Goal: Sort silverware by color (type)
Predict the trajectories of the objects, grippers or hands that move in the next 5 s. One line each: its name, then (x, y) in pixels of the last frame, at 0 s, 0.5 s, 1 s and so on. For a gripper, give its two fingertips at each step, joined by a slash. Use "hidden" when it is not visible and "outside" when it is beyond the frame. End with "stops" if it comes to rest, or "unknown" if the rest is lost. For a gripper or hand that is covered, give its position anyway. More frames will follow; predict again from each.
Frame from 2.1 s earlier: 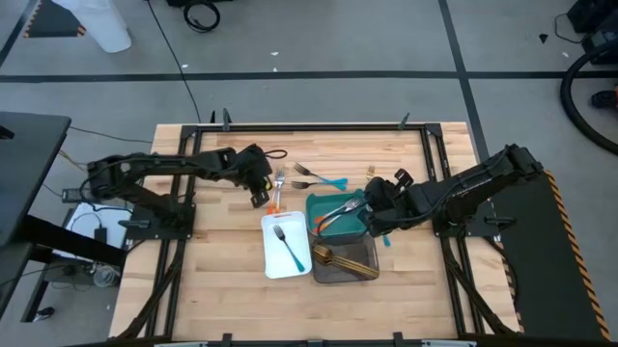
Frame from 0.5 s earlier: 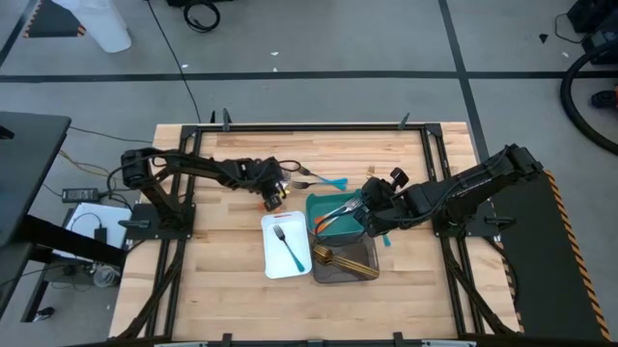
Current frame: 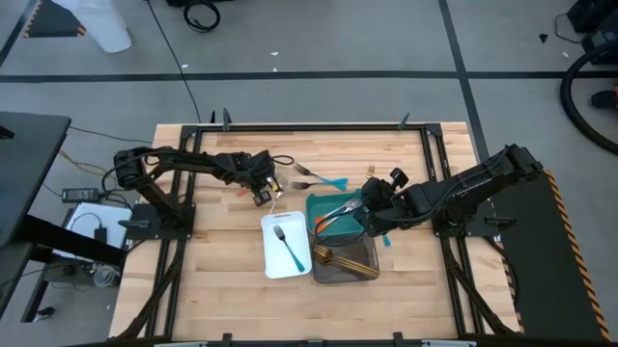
orange-handled fork: (260, 183) (257, 181) (271, 178) (288, 181) (311, 192) (329, 201) (335, 207) stops
robot's left gripper: (261, 184)/(261, 184) (261, 180)/(261, 180) (277, 175)/(277, 176) (293, 177)/(293, 178) (316, 188)/(316, 188) (335, 189)/(335, 190) (348, 208)/(348, 208) (342, 206)/(342, 207) (339, 209)/(340, 210) (338, 209)/(339, 213) (334, 193)/(335, 199)
robot's right gripper: (363, 190)/(367, 186) (360, 192)/(364, 187) (360, 192)/(364, 188) (360, 194)/(364, 189) (367, 198)/(370, 193) (383, 196)/(386, 192) stops

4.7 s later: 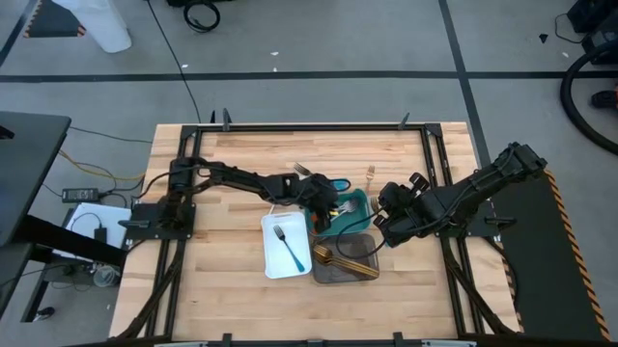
robot's left gripper: (338, 208)/(338, 213) (331, 185)/(332, 192) (314, 177)/(316, 183) (293, 183)/(296, 189) (277, 190)/(280, 196) (277, 196)/(280, 201) (278, 196)/(281, 201) (277, 198)/(279, 202) (279, 197)/(281, 202) (257, 197)/(259, 203) (248, 216)/(249, 221)

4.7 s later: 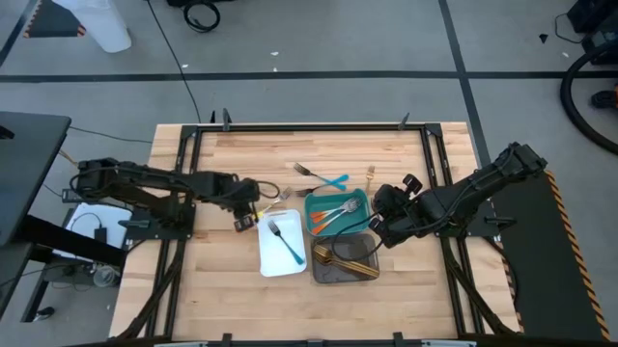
orange-handled fork: (268, 207) (268, 207) (268, 207) (259, 205) (253, 203) (251, 201) (250, 200) (251, 199) (252, 197) (254, 194) (269, 185)
robot's left gripper: (249, 204)/(251, 209) (253, 220)/(253, 226) (252, 217)/(253, 223) (237, 207)/(240, 212) (238, 202)/(241, 207) (252, 199)/(254, 203) (252, 194)/(255, 201) (251, 195)/(254, 202) (250, 201)/(250, 202) (253, 197)/(254, 197) (268, 187)/(268, 187)

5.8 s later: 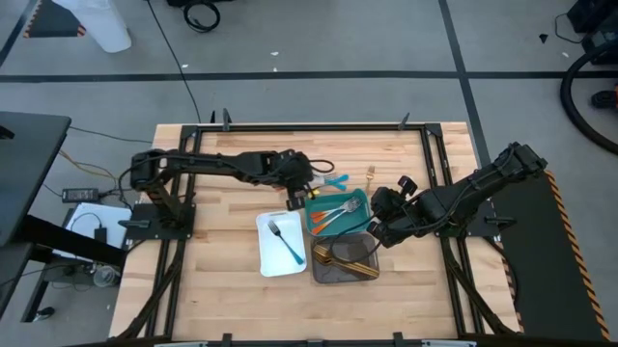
orange-handled fork: (309, 185) (334, 191) (338, 203) (337, 205) (336, 206) (335, 207) (335, 213) stops
robot's left gripper: (305, 183)/(305, 184) (326, 187)/(326, 188) (338, 203)/(338, 203) (342, 207)/(342, 208) (340, 209)/(340, 209) (335, 206)/(335, 207) (333, 202)/(335, 210) (324, 179)/(324, 186) (313, 173)/(313, 179) (315, 179)/(314, 186) (317, 183)/(316, 189)
robot's right gripper: (373, 203)/(376, 198) (374, 206)/(377, 201) (375, 207)/(378, 202) (375, 209)/(378, 204) (375, 208)/(378, 203) (374, 209)/(377, 204) (374, 208)/(377, 203) (373, 207)/(376, 202) (372, 206)/(375, 201) (379, 209)/(383, 205) (385, 218)/(389, 215)

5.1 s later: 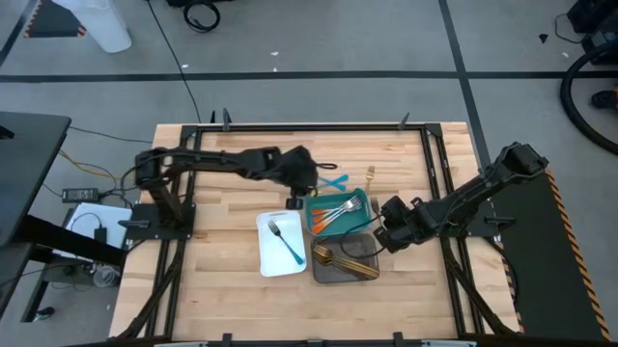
dark fork with teal handle: (380, 222) (380, 222) (381, 222) (385, 223) (390, 221) (388, 207) (362, 203) (327, 213) (297, 228) (287, 234) (282, 238)
robot's left gripper: (314, 183)/(314, 188) (297, 182)/(297, 186) (297, 182)/(297, 186) (293, 184)/(293, 188) (294, 183)/(294, 187) (303, 186)/(303, 190) (290, 189)/(290, 194) (275, 198)/(276, 202) (264, 198)/(265, 202) (258, 193)/(259, 198) (257, 191)/(258, 195)
robot's right gripper: (386, 220)/(390, 216) (377, 220)/(383, 216) (377, 221)/(384, 216) (385, 223)/(386, 222) (390, 221)/(391, 220) (390, 205)/(390, 205) (363, 200)/(363, 200) (322, 210)/(323, 210) (293, 228)/(293, 227) (277, 235)/(277, 235) (276, 238)/(276, 238)

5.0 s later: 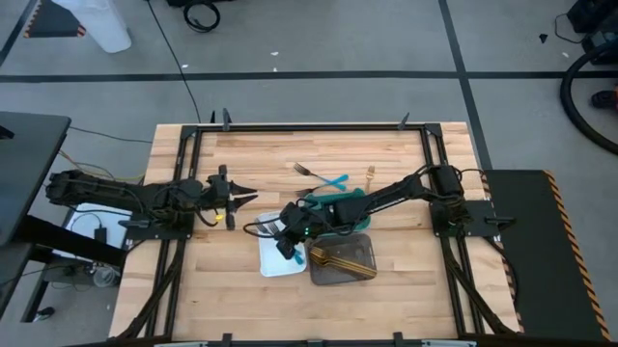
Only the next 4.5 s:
robot's right gripper: (276, 238)/(276, 238) (278, 240)/(278, 240) (279, 239)/(279, 239) (277, 235)/(277, 235) (280, 236)/(281, 236) (279, 237)/(281, 235) (277, 229)/(279, 227) (294, 201)/(296, 198) (308, 183)/(309, 179) (315, 174)/(316, 171)

